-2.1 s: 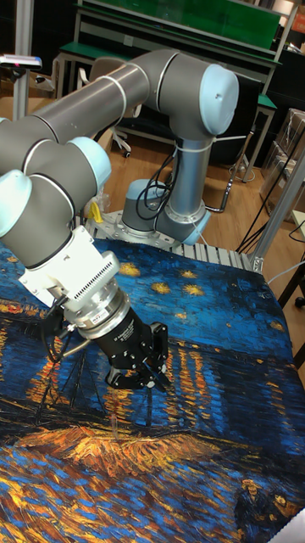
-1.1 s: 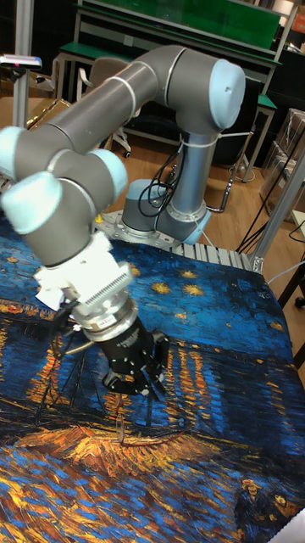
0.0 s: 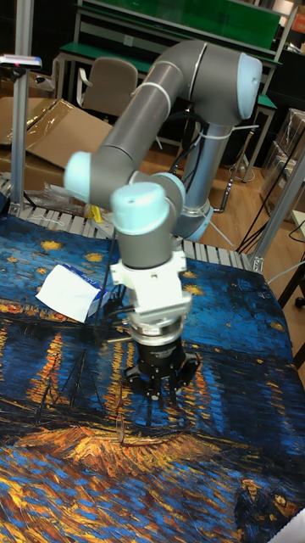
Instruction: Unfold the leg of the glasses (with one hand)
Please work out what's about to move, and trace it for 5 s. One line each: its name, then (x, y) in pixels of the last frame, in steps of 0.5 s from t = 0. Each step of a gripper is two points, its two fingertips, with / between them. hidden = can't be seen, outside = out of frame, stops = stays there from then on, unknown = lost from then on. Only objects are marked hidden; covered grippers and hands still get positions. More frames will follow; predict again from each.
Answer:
brown-framed glasses: (144, 413) (144, 413) (144, 413) (144, 413) (144, 413) (142, 412) (138, 401) (132, 387) (133, 388) (135, 389) (143, 389)
black two-finger gripper: (162, 410)/(175, 407) (165, 413)/(179, 411) (168, 416)/(182, 415) (170, 416)/(184, 416) (173, 416)/(186, 417) (170, 417)/(183, 418) (167, 416)/(177, 418) (163, 416)/(168, 417) (165, 412)/(171, 413) (169, 407)/(176, 408) (183, 401)/(189, 401)

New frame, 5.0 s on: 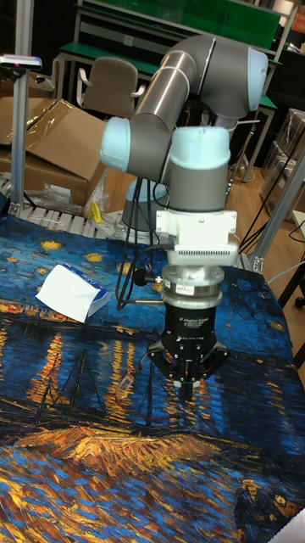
brown-framed glasses: (143, 389) (152, 398) (157, 405) (161, 412) (164, 418) (158, 423) (153, 428) (152, 432) (151, 436) (151, 440) (148, 442)
black two-finger gripper: (183, 401)/(189, 401) (198, 403)/(205, 402) (206, 404)/(213, 403) (213, 406)/(220, 405) (218, 407)/(225, 406) (213, 411)/(220, 409) (207, 414)/(215, 412) (206, 415)/(213, 413) (206, 416)/(213, 413) stops

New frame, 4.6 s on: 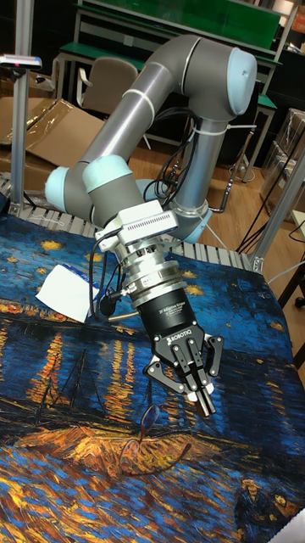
brown-framed glasses: (151, 441) (148, 442) (146, 445) (144, 448) (142, 452) (142, 452) (142, 453) (145, 457) (150, 465) (155, 472) (156, 473)
black two-finger gripper: (205, 417)/(213, 414) (203, 417)/(211, 414) (202, 418)/(209, 415) (200, 420)/(207, 417) (198, 422)/(205, 418) (197, 422)/(206, 418) (197, 423)/(207, 418) (181, 423)/(190, 419) (155, 423)/(162, 421) (129, 424)/(134, 423) (107, 408)/(112, 408)

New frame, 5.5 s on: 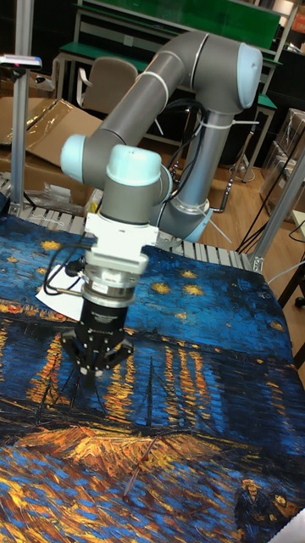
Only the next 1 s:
black two-finger gripper: (87, 388)/(92, 389) (79, 376)/(83, 377) (76, 372)/(81, 373)

